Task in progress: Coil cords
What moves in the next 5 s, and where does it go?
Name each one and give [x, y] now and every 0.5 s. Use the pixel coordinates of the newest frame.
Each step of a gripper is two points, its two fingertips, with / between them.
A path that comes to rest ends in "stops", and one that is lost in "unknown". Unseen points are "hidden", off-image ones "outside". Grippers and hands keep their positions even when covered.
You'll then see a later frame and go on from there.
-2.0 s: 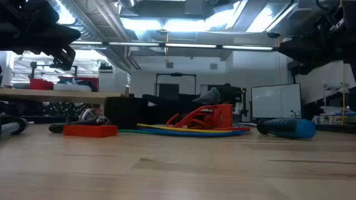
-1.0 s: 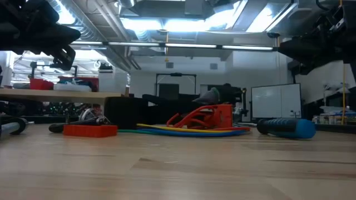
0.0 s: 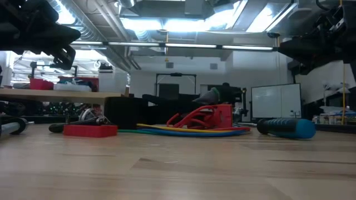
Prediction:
robot's left gripper: [80, 37]/[79, 37] outside [98, 26]/[95, 16] [119, 31]/[118, 16] [141, 42]/[144, 27] [144, 46]/[149, 31] [145, 83]/[154, 69] [170, 89]/[180, 74] [172, 104]/[184, 92] [173, 119]/[184, 107] [188, 117]/[198, 105]
robot's right gripper: [279, 50]/[277, 53] [279, 50]/[277, 53] [279, 50]/[277, 53] [280, 43]/[278, 47] [286, 38]/[282, 42] [290, 34]/[286, 39] stops

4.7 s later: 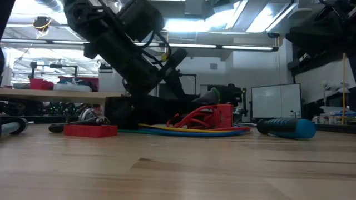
red cord: [192, 118] [195, 117] [201, 111] [206, 74] [203, 27] [203, 13] [204, 9] [203, 10] [201, 14] [199, 29] [198, 25]
grey spool: [191, 116] [193, 115] [199, 109] [205, 70] [203, 21] [202, 9] [202, 6] [202, 6] [201, 9] [198, 21] [198, 17]
robot's left gripper: [178, 121]/[189, 109] [188, 117]/[197, 107] [196, 108]/[197, 108] [208, 64]/[208, 64] [191, 3]/[191, 3] outside outside outside outside [192, 15]/[192, 15] [193, 12]/[193, 12]
robot's right gripper: [290, 34]/[286, 39] [290, 35]/[286, 40] [290, 35]/[286, 40] [296, 30]/[291, 36] [296, 19]/[291, 25] [280, 18]/[276, 24] [252, 18]/[249, 23] outside/[223, 6] [222, 5]/[221, 8] [229, 27]/[229, 27] [231, 23]/[229, 28]

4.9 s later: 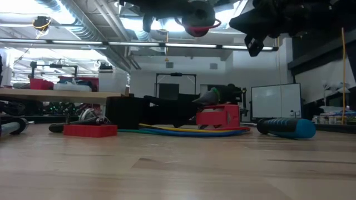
red cord: [198, 26] [199, 24] [200, 21] [201, 19] [200, 28] [197, 42] [191, 32] [196, 21] [192, 6] [210, 29] [222, 33]
grey spool: [198, 18] [198, 16] [199, 14] [199, 12] [196, 18] [191, 28] [185, 36] [190, 17] hidden hidden [169, 19]
robot's left gripper: [193, 11]/[193, 11] [193, 11]/[193, 11] [195, 4]/[195, 4] [195, 4]/[195, 4] [194, 6]/[194, 6] [183, 19]/[183, 19] [177, 25]/[177, 25] [180, 4]/[180, 4] outside outside [161, 12]/[161, 12]
robot's right gripper: [231, 25]/[230, 27] [230, 15]/[225, 33] [217, 13]/[212, 31] [202, 13]/[200, 18] [214, 39]/[213, 40] [220, 41]/[220, 42] [220, 10]/[219, 10] [210, 13]/[210, 13] [205, 16]/[205, 16] [225, 31]/[225, 31] [251, 47]/[251, 47]

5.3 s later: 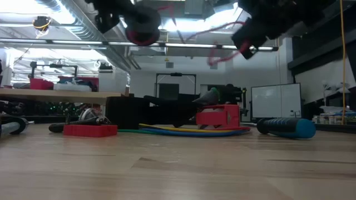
red cord: [199, 36] [188, 19] [203, 32] [218, 45] [234, 58] [229, 60] [181, 53] [192, 49] [203, 44] [214, 43] [226, 47]
grey spool: [143, 26] [162, 11] hidden hidden hidden [157, 2] [131, 11] hidden hidden hidden hidden
robot's left gripper: [135, 15]/[135, 15] outside outside outside outside outside outside outside outside outside outside
robot's right gripper: [232, 40]/[232, 40] [207, 23]/[207, 23] [211, 48]/[211, 48] [217, 85]/[217, 85] [241, 96]/[241, 96] [242, 102]/[242, 102] [204, 71]/[204, 71] [183, 38]/[183, 38] [202, 60]/[202, 60] [222, 69]/[222, 69] [229, 72]/[229, 73]

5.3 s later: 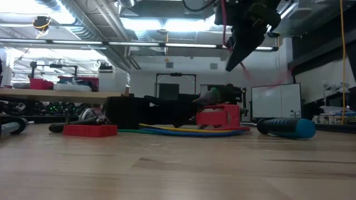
red cord: [233, 50] [236, 41] [250, 44] [196, 72] [215, 69] [223, 82] [224, 82] [224, 81] [224, 80] [224, 78] [223, 75]
robot's right gripper: [229, 72]/[228, 72] [246, 74]/[241, 78] [298, 86]/[289, 85] [312, 84]/[306, 83] [257, 34]/[255, 45] [242, 44]/[241, 54] [236, 9]/[228, 23] outside/[225, 6] outside/[217, 11] [219, 1]/[218, 2] [219, 1]/[218, 1]

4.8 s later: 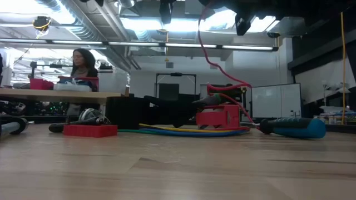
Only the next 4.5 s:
red cord: [224, 76] [222, 74] [225, 61] [227, 60] [229, 56] [231, 53] [233, 52] stops
robot's left gripper: outside outside outside [192, 18]/[193, 13] [206, 21]/[208, 17] [216, 14]/[219, 10] [222, 6]/[225, 1] [223, 10]/[226, 6] [223, 11]/[226, 6] [223, 13]/[226, 9]
robot's right gripper: [219, 0]/[218, 1] outside outside outside outside outside outside outside outside outside

